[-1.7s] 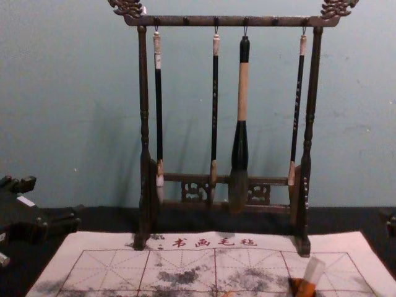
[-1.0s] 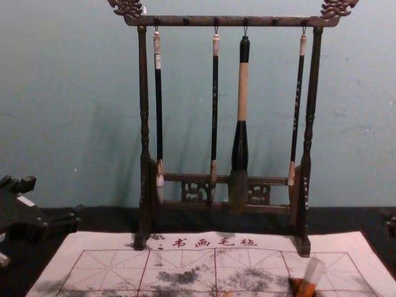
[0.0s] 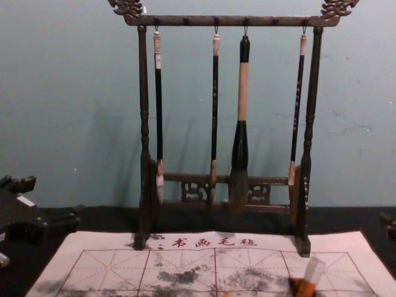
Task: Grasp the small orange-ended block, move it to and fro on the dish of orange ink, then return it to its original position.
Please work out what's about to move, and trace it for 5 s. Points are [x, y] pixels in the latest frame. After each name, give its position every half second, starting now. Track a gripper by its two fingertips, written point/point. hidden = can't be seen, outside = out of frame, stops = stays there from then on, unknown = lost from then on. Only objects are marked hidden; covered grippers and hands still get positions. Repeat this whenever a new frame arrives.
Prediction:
small orange-ended block: [308, 285] [308, 285] [308, 285] [308, 285] [307, 285] [306, 285] [306, 285] [306, 285] [306, 285] [305, 271] [296, 228]
robot's right gripper: [384, 219]/outside [362, 275]/outside [299, 270]/[347, 265] [284, 260]/[334, 263] [280, 264]/[330, 265] [275, 264]/[325, 263] [280, 263]/[320, 263] [293, 263]/[310, 263] [300, 264]/[307, 264] [297, 252]/[303, 252] [298, 185]/[304, 183]

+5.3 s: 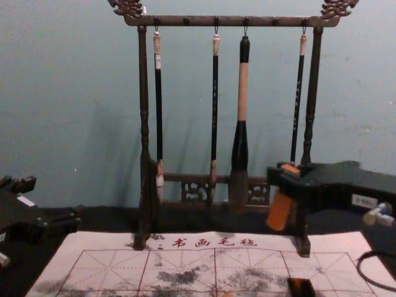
small orange-ended block: [283, 197] [253, 227] [224, 258] [218, 276] [215, 282] [216, 281] [223, 281] [233, 287] [233, 293] [226, 293] [218, 290]
robot's right gripper: [271, 172]/[277, 170] [220, 194]/[225, 191] [202, 237]/[206, 232] [203, 259]/[207, 255] [198, 264]/[202, 260] [200, 261]/[204, 258] [207, 261]/[211, 257] [218, 270]/[221, 265] [219, 280]/[222, 275] [200, 284]/[203, 279] [188, 279]/[193, 274]

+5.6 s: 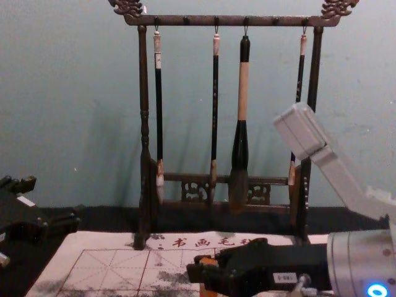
small orange-ended block: [209, 288] [225, 288] [230, 293] [217, 296] [208, 293] [208, 289] [223, 287] [223, 290] [218, 293] [214, 296] [206, 291]
robot's right gripper: [193, 269]/[198, 265] [210, 269]/[214, 265] [218, 279]/[222, 275] [198, 290]/[202, 285] [184, 284]/[188, 279] [191, 271]/[195, 267] [209, 270]/[213, 265] [225, 269]/[229, 264] [221, 282]/[225, 278] [200, 288]/[204, 283] [186, 276]/[190, 272]

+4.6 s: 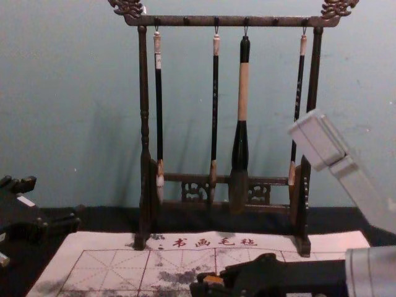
small orange-ended block: [213, 296] [204, 290] [209, 278] [218, 264] [256, 240] [303, 220] [308, 241] [312, 263] [312, 267] [312, 274] [308, 279]
robot's right gripper: [196, 288]/[200, 283] [186, 274]/[191, 270] [198, 264]/[202, 260] [203, 253]/[208, 249] [242, 199]/[247, 197] [304, 189]/[310, 188] [313, 216]/[320, 215] [305, 234]/[312, 233] [306, 236]/[312, 235] [305, 247]/[311, 245] [300, 253]/[307, 251]

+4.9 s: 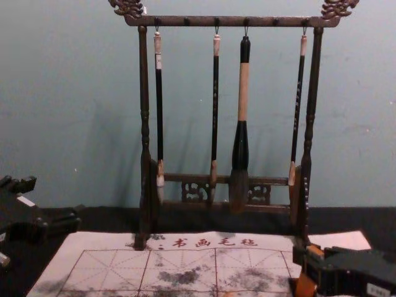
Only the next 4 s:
robot's right gripper: [300, 251]/[307, 249] [297, 259]/[304, 256] [297, 258]/[304, 256] [283, 261]/[313, 251] [278, 225]/[327, 214] [337, 196]/[389, 192] [343, 240]/[394, 232] [343, 236]/[394, 229] [343, 235]/[394, 228]

